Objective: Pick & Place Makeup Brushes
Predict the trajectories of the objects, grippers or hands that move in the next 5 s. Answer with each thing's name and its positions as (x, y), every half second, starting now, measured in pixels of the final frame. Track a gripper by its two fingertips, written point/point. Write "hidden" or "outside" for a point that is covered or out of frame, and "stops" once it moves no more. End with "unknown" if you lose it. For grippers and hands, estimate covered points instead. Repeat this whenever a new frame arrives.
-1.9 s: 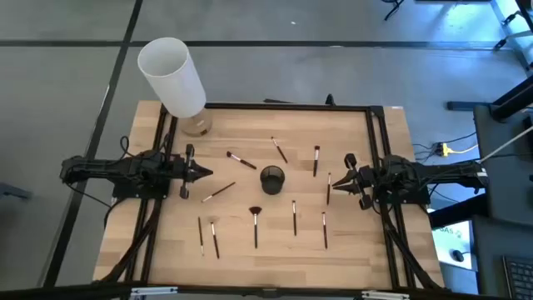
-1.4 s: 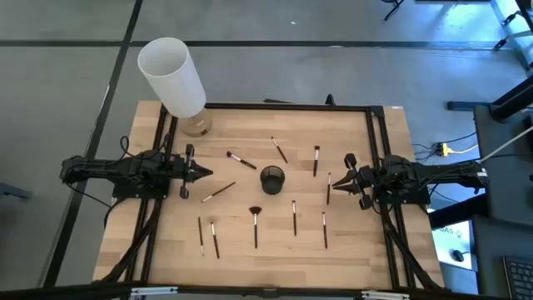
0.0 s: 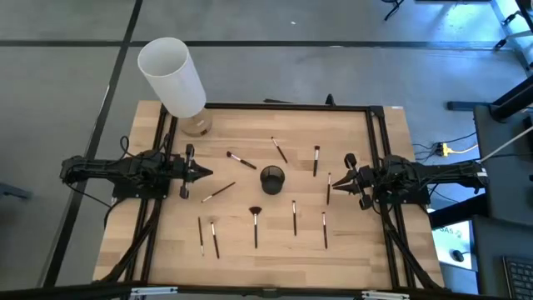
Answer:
flat makeup brush: (316, 161) (316, 161) (316, 161) (316, 161) (316, 161) (316, 161) (316, 161) (317, 161) (315, 155) (290, 136) (267, 163)
robot's left gripper: (213, 173)/(213, 173) (213, 173)/(213, 173) (213, 173)/(213, 173) (212, 161)/(212, 162) (204, 142)/(204, 143) (206, 139)/(206, 139) (214, 144)/(214, 145) (215, 146)/(216, 146) (213, 142)/(213, 142) stops
robot's right gripper: (333, 190)/(332, 188) (332, 188)/(332, 186) (334, 181)/(333, 179) (351, 136)/(352, 134) (342, 124)/(344, 123) (324, 132)/(330, 130) (317, 148)/(323, 146) (315, 160)/(319, 159) (312, 151)/(314, 150) (281, 132)/(282, 130) (261, 160)/(263, 157)

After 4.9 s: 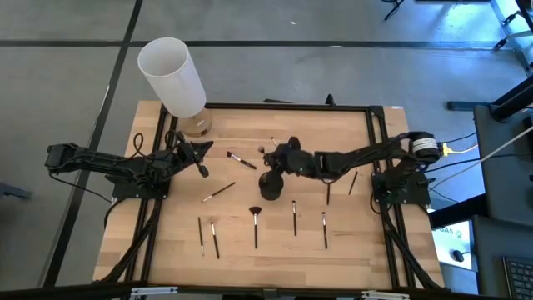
flat makeup brush: (267, 162) (265, 167) (263, 182) (265, 190) stops
thin makeup brush: (280, 150) (280, 150) (280, 150) (280, 150) (280, 150) (281, 148) (283, 145) (284, 142) stops
robot's left gripper: (213, 142)/(213, 142) (213, 142)/(213, 142) (213, 142)/(213, 142) (212, 141)/(213, 141) (212, 141)/(213, 141) (208, 133)/(208, 133) (199, 118)/(199, 119) (203, 116)/(203, 116) (211, 117)/(211, 117) (223, 121)/(224, 122) (232, 122)/(233, 122)
robot's right gripper: (264, 156)/(266, 154) (261, 164)/(262, 160) (259, 182)/(261, 177) (272, 140)/(278, 133) (274, 136)/(280, 132) (275, 145)/(279, 140) (277, 147)/(279, 144) (277, 138)/(277, 138) (269, 129)/(269, 129) (270, 131)/(270, 128) (268, 140)/(269, 134)

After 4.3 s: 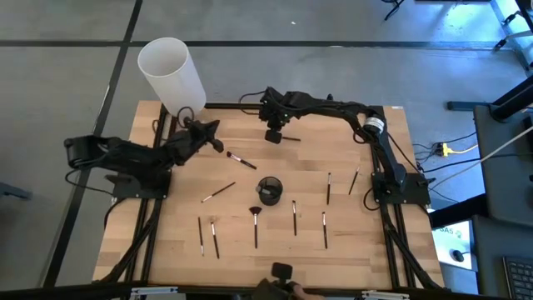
thin makeup brush: (286, 138) (285, 139) (285, 140) (282, 138) (264, 133) (262, 145) (267, 166) (266, 183) (266, 188) stops
robot's left gripper: (219, 121)/(220, 121) (229, 121)/(229, 122) (235, 124)/(235, 124) (234, 123)/(234, 123) (236, 117)/(236, 117) (241, 130)/(241, 130) (243, 128)/(243, 129) (242, 135)/(244, 138) (237, 144)/(239, 148) (227, 150)/(228, 157) (227, 150)/(227, 157)
robot's right gripper: (269, 126)/(269, 126) (268, 137)/(269, 130) (267, 142)/(268, 138) (269, 138)/(269, 138) (249, 119)/(249, 119) (252, 138)/(252, 138) (261, 170)/(261, 170) (257, 180)/(256, 178) (258, 170)/(258, 166) (277, 163)/(278, 160) (280, 169)/(281, 165)

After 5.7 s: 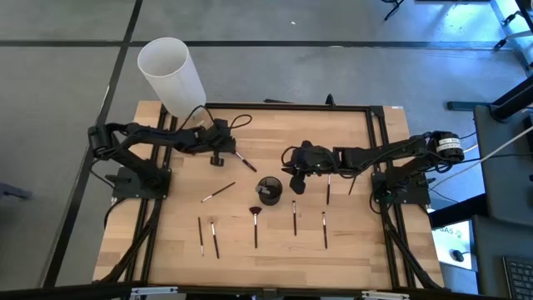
round makeup brush: (244, 161) (243, 161) (243, 161) (243, 161) (247, 155) (254, 151) (262, 168) (265, 180) (265, 187) stops
robot's left gripper: (230, 141)/(230, 141) (236, 140)/(236, 144) (234, 146)/(232, 154) (234, 149)/(232, 156) (230, 146)/(230, 146) (248, 135)/(248, 136) (255, 160)/(255, 160) (260, 166)/(258, 166) (252, 161)/(251, 164) (247, 157)/(248, 161) (246, 145)/(247, 150)
robot's right gripper: (282, 169)/(283, 165) (290, 165)/(291, 161) (289, 166)/(291, 162) (289, 170)/(290, 166) (289, 170)/(290, 167) (289, 169)/(290, 165) (286, 166)/(288, 162) (277, 166)/(278, 163) (300, 169)/(303, 167) (330, 167)/(334, 165) (330, 172)/(334, 171)

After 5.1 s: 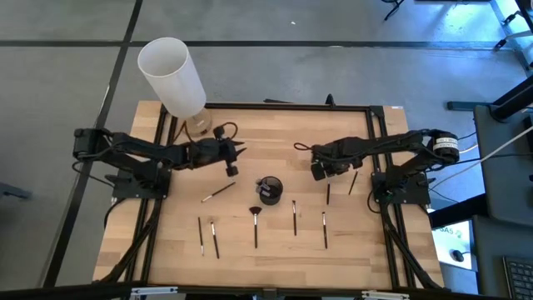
thin makeup brush: (328, 189) (328, 190) (322, 185) (298, 179) (270, 172) (269, 178) (268, 183) stops
robot's right gripper: (330, 172)/(333, 171) (324, 177)/(328, 176) (322, 174)/(323, 174) (287, 148)/(287, 148) (267, 159)/(267, 159) (264, 174)/(266, 167) (305, 154)/(311, 149) (339, 167)/(345, 163) (321, 192)/(327, 190) (318, 211)/(325, 209) (321, 218)/(327, 216)

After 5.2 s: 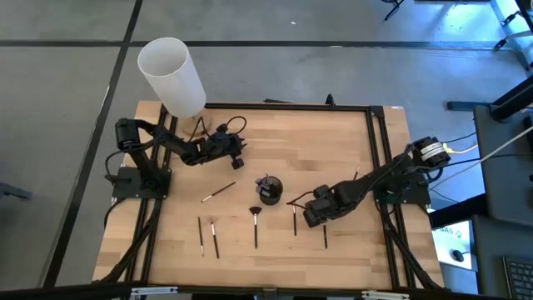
thin makeup brush: (325, 230) (325, 229) (324, 222) (323, 221) (322, 222) (313, 209) (280, 168) (274, 178) (269, 185) stops
robot's right gripper: (319, 218)/(325, 216) (318, 216)/(318, 216) (315, 204)/(315, 204) (310, 204)/(315, 201) (310, 209)/(313, 207) (304, 194)/(304, 194) (268, 156)/(268, 156) (264, 170)/(265, 168) (281, 163)/(286, 158) (292, 197)/(298, 195) (291, 206)/(297, 204)

